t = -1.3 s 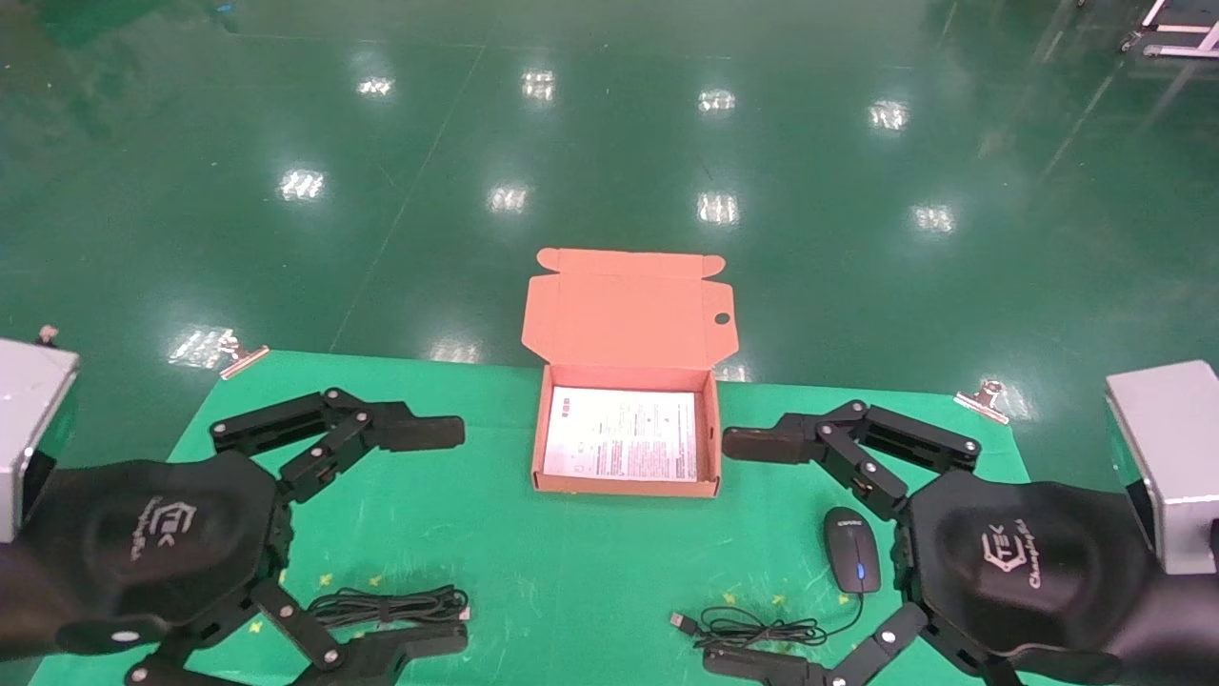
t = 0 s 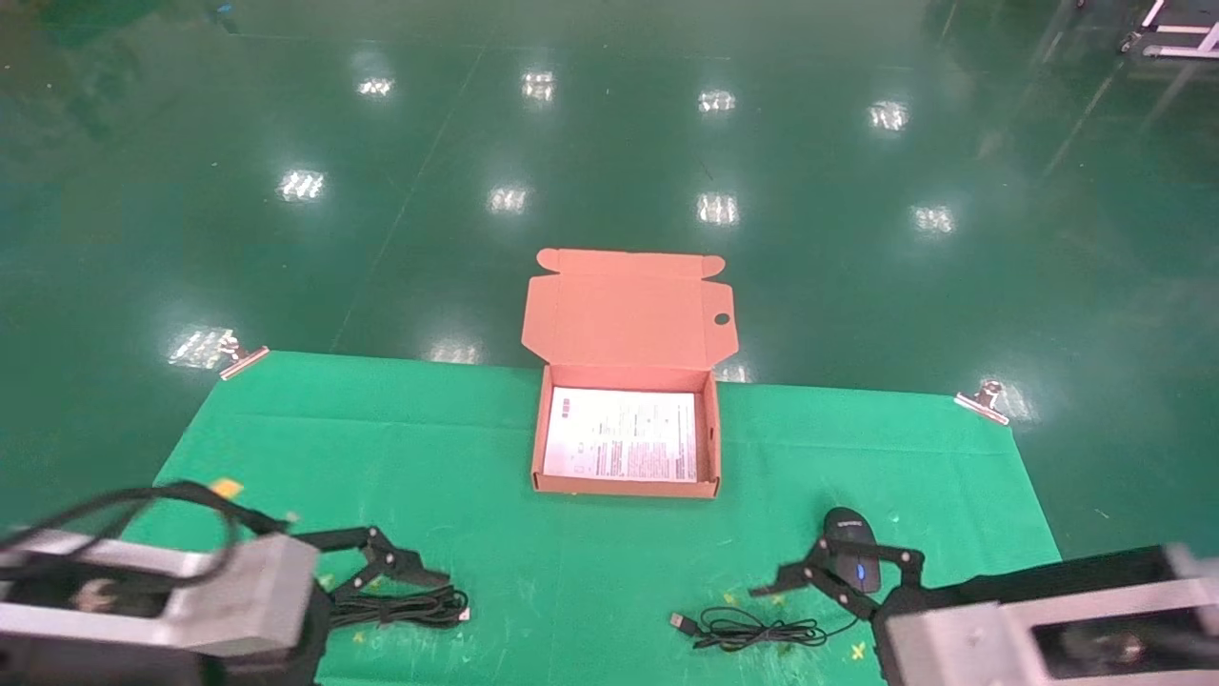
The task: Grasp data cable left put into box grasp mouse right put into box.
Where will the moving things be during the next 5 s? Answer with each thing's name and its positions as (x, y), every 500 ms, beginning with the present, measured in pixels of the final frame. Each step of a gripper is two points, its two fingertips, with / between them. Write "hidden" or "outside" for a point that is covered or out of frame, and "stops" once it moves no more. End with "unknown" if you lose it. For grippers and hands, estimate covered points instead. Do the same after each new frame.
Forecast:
black coiled data cable: (388, 606) (388, 606) (388, 606) (388, 606) (388, 606) (388, 606) (388, 606) (396, 523) (404, 441) (449, 316) (477, 231)
black wired mouse: (850, 551) (850, 551) (850, 551) (850, 551) (850, 551) (850, 551) (850, 551) (845, 511) (840, 471) (731, 344) (674, 264)
robot's left gripper: outside/(438, 604) outside/(388, 591) (356, 678)/(374, 592) (369, 662)/(373, 584) (369, 653)/(370, 578) (369, 650)/(369, 582) (372, 640)/(372, 594) (374, 625)/(374, 607) (387, 506)/(387, 496) (434, 337)/(433, 327) (456, 260)/(454, 250)
robot's right gripper: outside/(769, 620) outside/(827, 623) (866, 683)/(826, 599) (824, 674)/(801, 592) (805, 667)/(786, 589) (803, 665)/(785, 591) (798, 655)/(784, 601) (792, 637)/(786, 616) (798, 500)/(797, 495) (721, 262)/(721, 257) (654, 148)/(655, 142)

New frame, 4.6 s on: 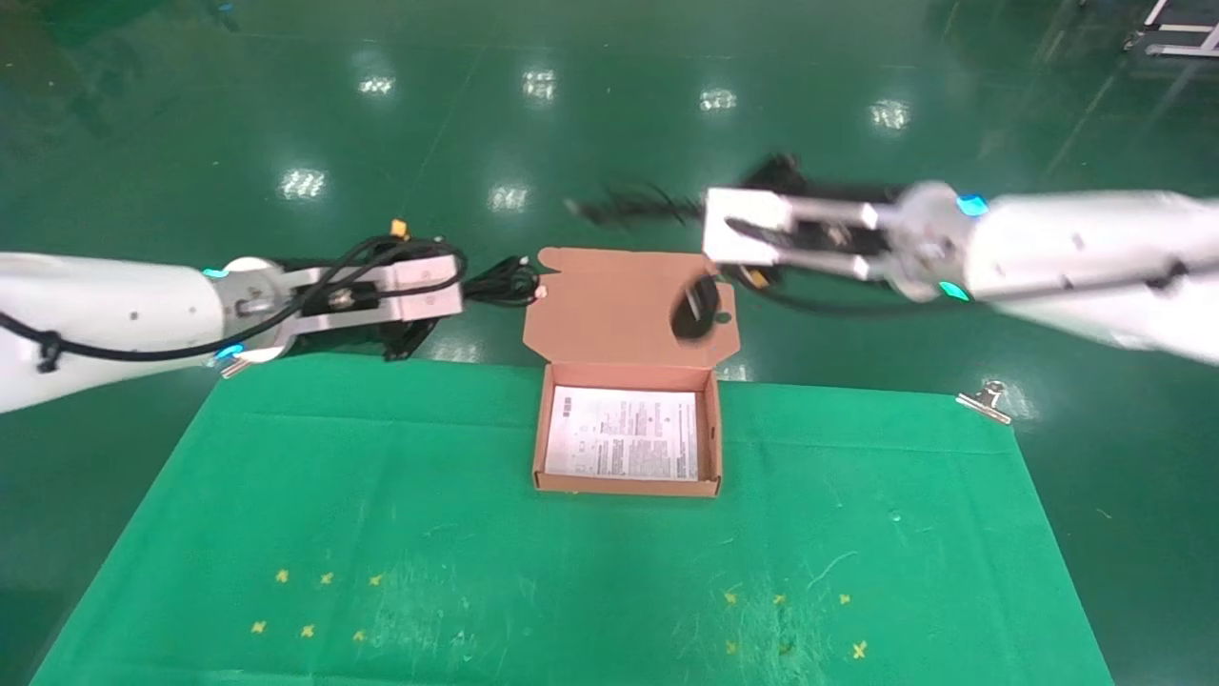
black coiled data cable: (463, 286) (480, 217) (457, 261) (388, 316) (362, 328) (362, 329) (383, 337) (489, 371) (594, 406) (608, 414) (596, 410)
black wired mouse: (695, 307) (668, 253) (674, 269) (630, 358) (596, 423) (592, 438) (591, 451) (602, 456) (613, 461) stops
robot's left gripper: (441, 316)/(440, 306) (457, 255)/(455, 245) (425, 293)/(424, 283) (360, 339)/(359, 329) (330, 352)/(329, 342) (330, 352)/(329, 343) (354, 362)/(353, 353) (475, 393)/(475, 384) (574, 413)/(575, 405) (588, 425)/(589, 416) (582, 418)/(584, 400)
robot's right gripper: (700, 227)/(700, 222) (649, 144)/(650, 138) (630, 193)/(630, 188) (603, 287)/(603, 282) (575, 346)/(576, 341) (612, 387)/(613, 383) (628, 396)/(630, 389) (694, 383)/(702, 358) (763, 394)/(780, 339) (775, 408)/(798, 338) (777, 398)/(800, 327)

